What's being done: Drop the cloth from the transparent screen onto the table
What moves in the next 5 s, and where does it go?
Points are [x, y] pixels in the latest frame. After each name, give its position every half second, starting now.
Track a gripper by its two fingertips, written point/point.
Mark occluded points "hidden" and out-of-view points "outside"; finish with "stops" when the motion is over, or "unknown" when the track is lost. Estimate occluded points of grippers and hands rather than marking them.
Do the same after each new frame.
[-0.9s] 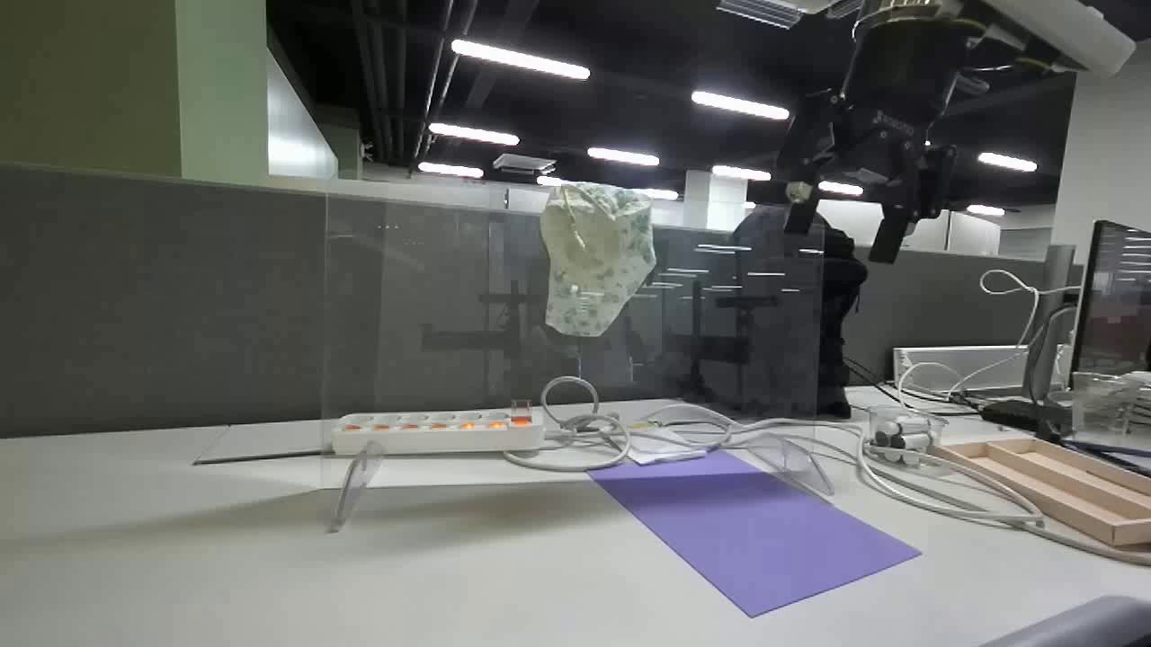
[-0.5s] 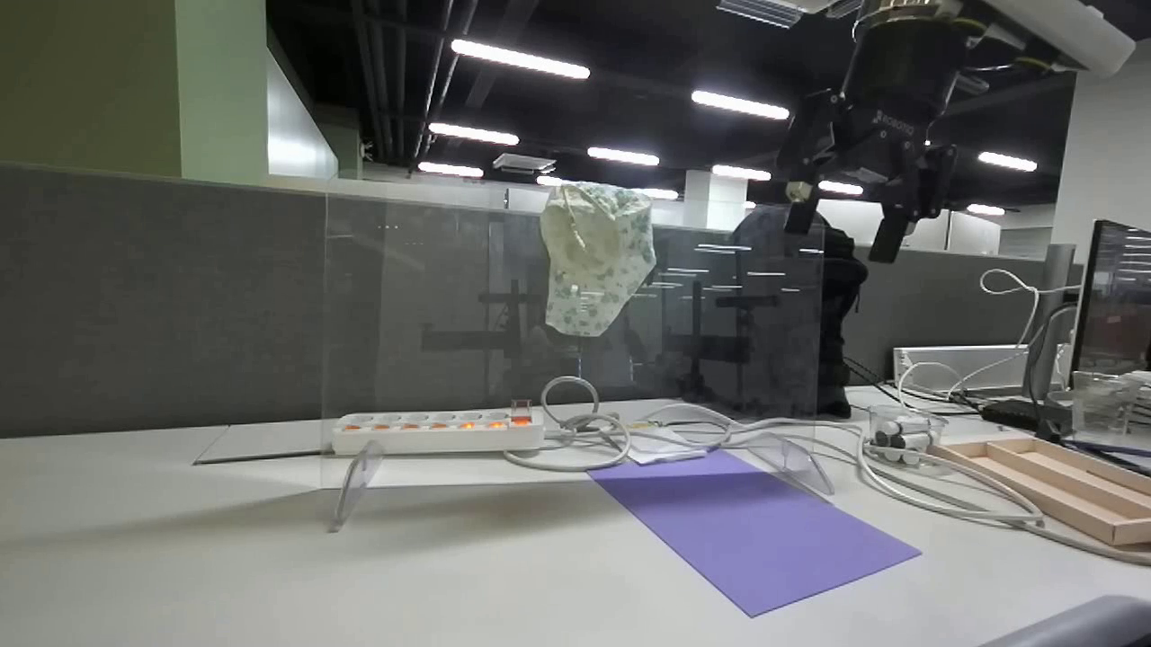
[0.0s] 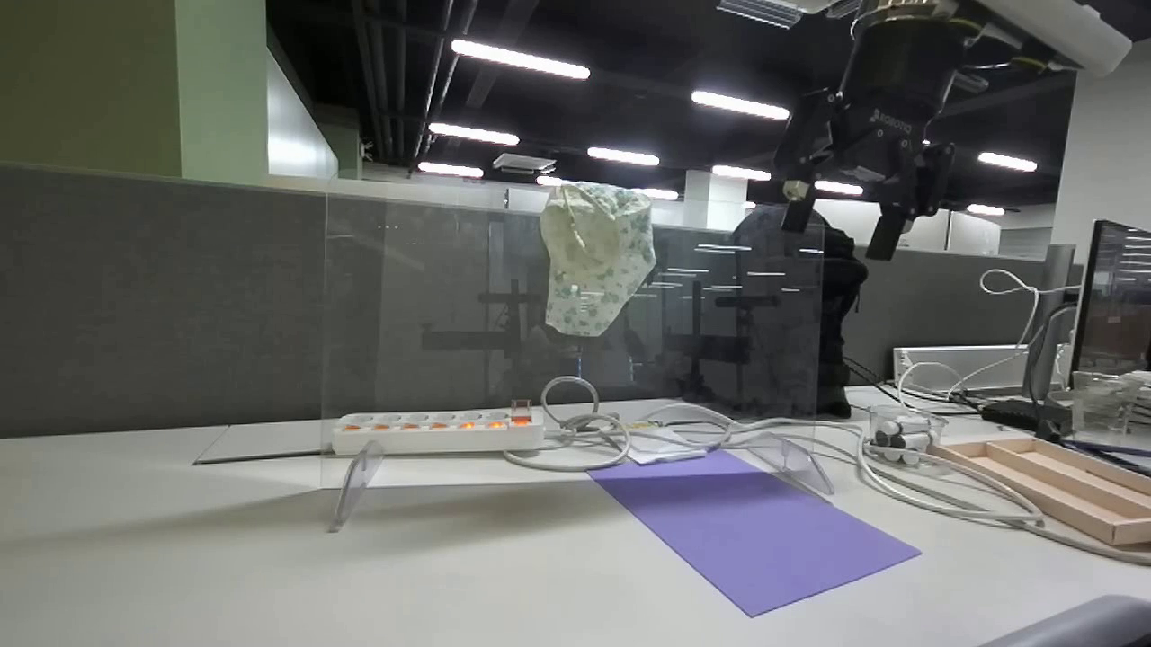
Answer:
gripper: [874, 256]/[797, 232] [805, 207]/[733, 191] [764, 172]/[700, 160] [758, 174]/[695, 163] [729, 188]/[670, 181] [668, 198]/[611, 192] [648, 205]/[592, 197] [662, 213]/[635, 210] [654, 215]/[652, 215] [638, 214]/[609, 211] [651, 213]/[599, 210]

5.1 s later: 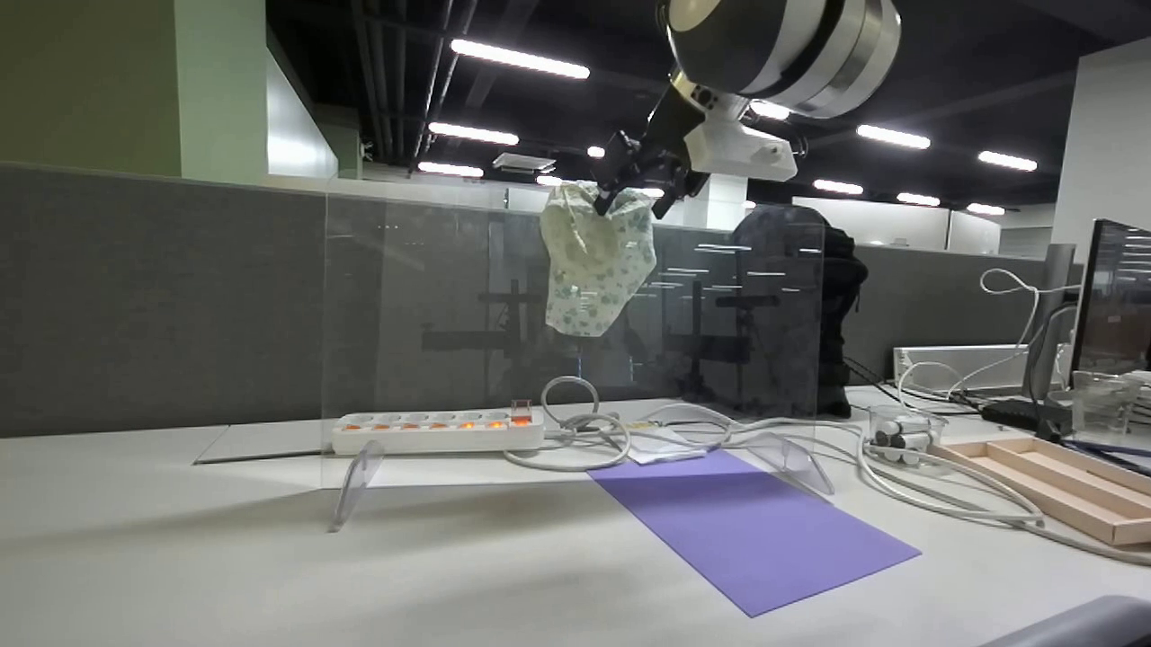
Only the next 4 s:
pale green floral cloth: [597, 255] [597, 255] [593, 254] [588, 252] [578, 250] [582, 295] [589, 366] [597, 460] [602, 516]
gripper: [654, 213]/[602, 211] [658, 215]/[607, 215] [635, 214]/[601, 215] [615, 216]/[609, 217] [601, 241]/[599, 241] [608, 301]/[606, 301] [623, 329]/[622, 329] [634, 339]/[627, 339] [652, 340]/[619, 343]

